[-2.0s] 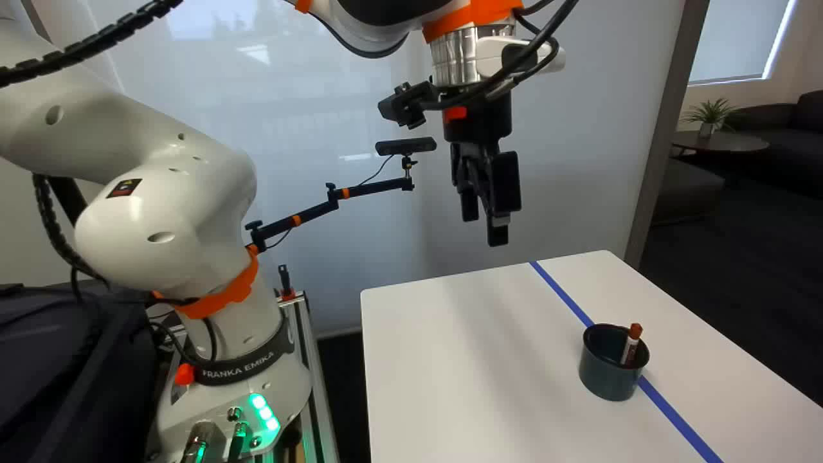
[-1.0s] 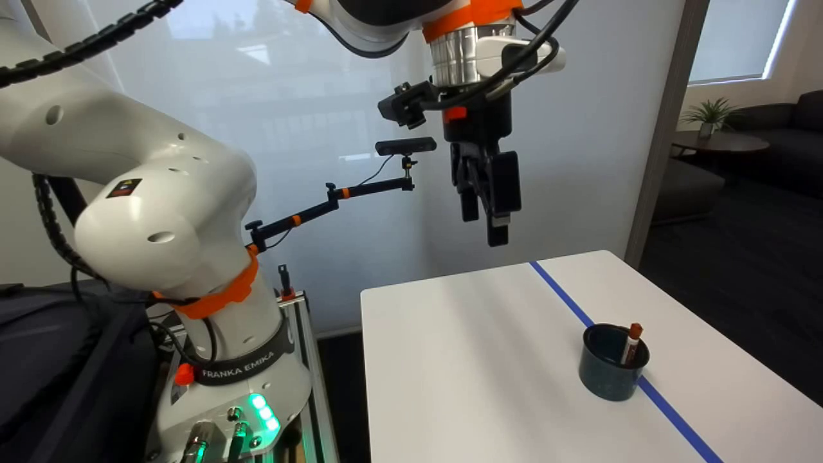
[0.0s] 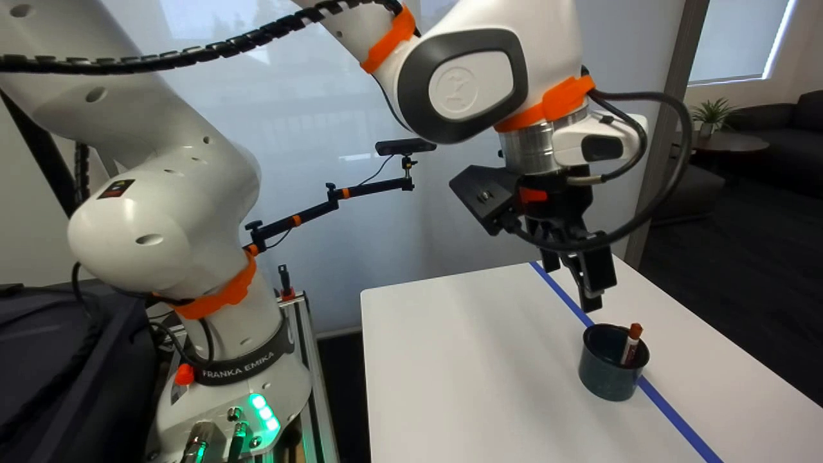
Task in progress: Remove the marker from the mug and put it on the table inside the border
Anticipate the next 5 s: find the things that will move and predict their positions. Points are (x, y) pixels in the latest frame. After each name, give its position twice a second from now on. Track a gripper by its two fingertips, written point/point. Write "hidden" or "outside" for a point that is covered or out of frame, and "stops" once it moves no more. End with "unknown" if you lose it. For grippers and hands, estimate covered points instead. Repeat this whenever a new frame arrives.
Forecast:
gripper: (591, 307)/(553, 272) (627, 324)/(585, 289) (663, 339)/(618, 303) (646, 337)/(605, 305) (647, 336)/(607, 305) (665, 330)/(622, 299) (646, 331)/(607, 300) (652, 347)/(613, 315) (662, 353)/(622, 320) (655, 342)/(637, 328) (648, 337)/(640, 330)

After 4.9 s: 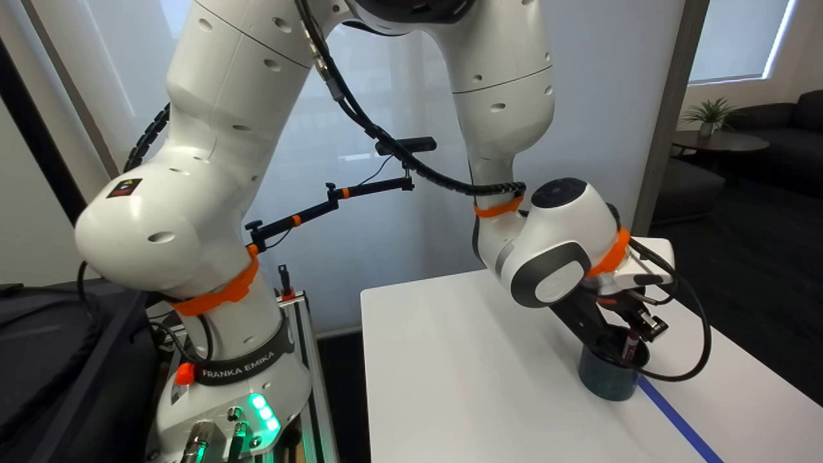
marker with reddish-brown cap: (628, 355) (632, 353) (648, 333) (633, 295) (588, 265) (565, 277) (557, 294) (557, 314) (562, 327) (572, 335) (579, 341)
gripper: (648, 337)/(640, 330) (653, 337)/(645, 330) (678, 319)/(669, 313) (663, 274)/(654, 269) (609, 245)/(602, 242) (579, 253)/(573, 251) (574, 287)/(567, 284) (580, 308)/(573, 305) (591, 309)/(574, 301) (610, 296)/(576, 283) (597, 269)/(567, 256)

